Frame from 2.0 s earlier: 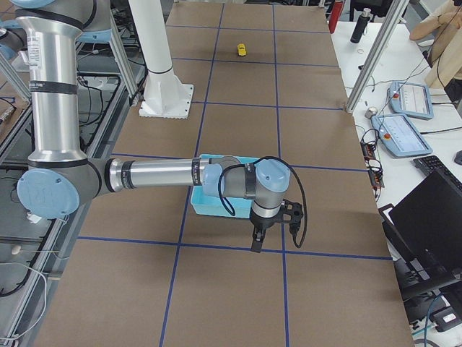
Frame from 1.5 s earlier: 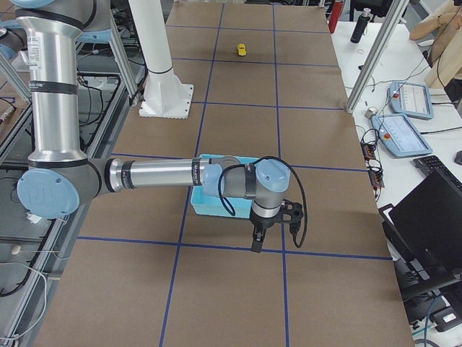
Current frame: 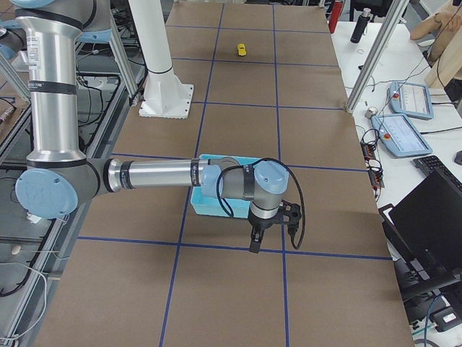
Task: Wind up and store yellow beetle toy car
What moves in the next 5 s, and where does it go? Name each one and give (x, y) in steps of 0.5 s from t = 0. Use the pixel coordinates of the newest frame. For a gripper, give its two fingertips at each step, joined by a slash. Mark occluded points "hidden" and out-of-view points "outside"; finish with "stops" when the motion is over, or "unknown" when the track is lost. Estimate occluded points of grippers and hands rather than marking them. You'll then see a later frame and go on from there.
robot's left gripper: outside outside (254, 8)/(244, 12) (251, 22)/(239, 24) (248, 36)/(235, 36) (249, 42)/(236, 41) (251, 45)/(238, 44) (252, 46)/(239, 45) (250, 49)/(237, 48) (248, 51)/(235, 49) (252, 48)/(239, 49)

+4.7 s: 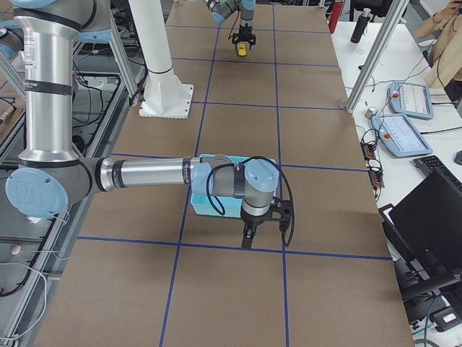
robot's left gripper: (249, 50)/(236, 49) (253, 47)/(240, 49) (251, 50)/(238, 51) (248, 52)/(235, 52) (247, 51)/(234, 51) (244, 52)/(235, 52) (242, 52)/(235, 52) (239, 51)/(232, 51) (240, 53)/(233, 52) stops

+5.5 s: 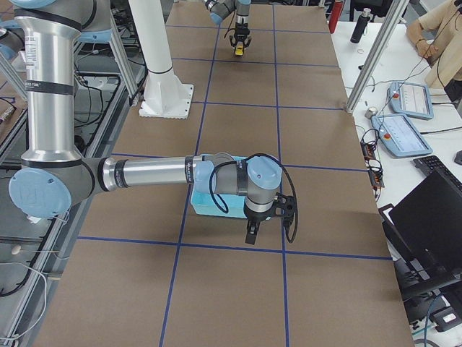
yellow beetle toy car: (239, 49) (239, 49) (240, 47) (241, 45) (242, 42) (242, 39) (243, 35) (242, 38) (240, 44) (234, 75) (227, 106)
robot's left gripper: (243, 54)/(235, 53) (242, 53)/(235, 53) (243, 51)/(236, 50) (244, 49)/(237, 48) (244, 46)/(238, 45) (245, 43)/(238, 42) (246, 39)/(239, 38) (246, 36)/(239, 35) (249, 33)/(237, 31) (249, 31)/(237, 30) (252, 30)/(240, 29)

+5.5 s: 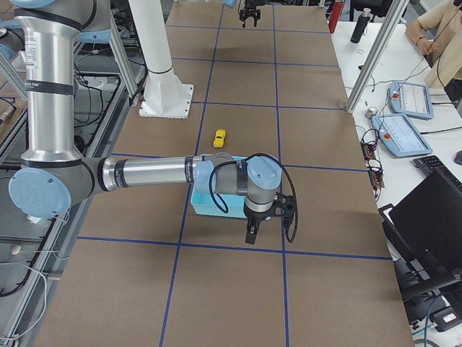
robot's left gripper: (255, 27)/(245, 28) (258, 22)/(251, 25) (264, 14)/(262, 17) (264, 1)/(264, 7) outside/(260, 3) stops
robot's right gripper: (254, 215)/(250, 240) (254, 211)/(249, 236) (252, 185)/(252, 208) (244, 154)/(250, 174) (241, 142)/(249, 160) (231, 132)/(243, 146) (220, 129)/(233, 140) (210, 127)/(226, 135) (210, 134)/(226, 138) (211, 136)/(227, 139) (207, 139)/(224, 142)

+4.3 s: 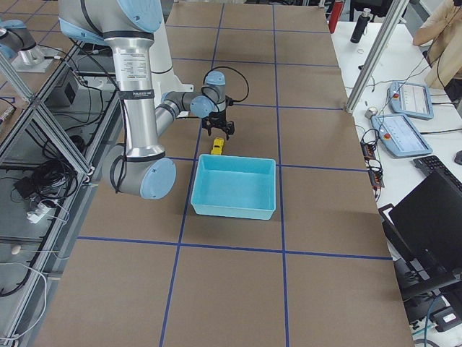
yellow beetle toy car: (217, 147) (217, 147) (217, 146) (217, 144) (218, 139) (221, 135) (225, 163) (226, 173) (225, 180) (225, 186) hidden
robot's right gripper: (211, 135)/(227, 139) (208, 138)/(225, 141) (208, 140)/(224, 143) (214, 142)/(222, 144) (216, 131)/(224, 133) (217, 128)/(226, 130) (220, 155)/(229, 157) (232, 173)/(234, 174) (236, 173)/(237, 173) (230, 176)/(247, 185) (235, 208)/(247, 229)

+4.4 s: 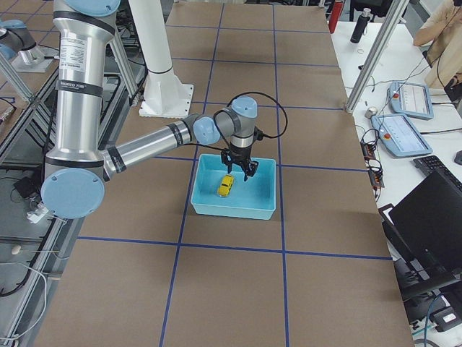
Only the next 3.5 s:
robot's right gripper: (231, 174)/(245, 181) (236, 203)/(250, 222) (231, 220)/(232, 247) (237, 223)/(231, 249) (238, 230)/(230, 256) (241, 238)/(236, 264) (243, 237)/(238, 263) (245, 236)/(240, 262)

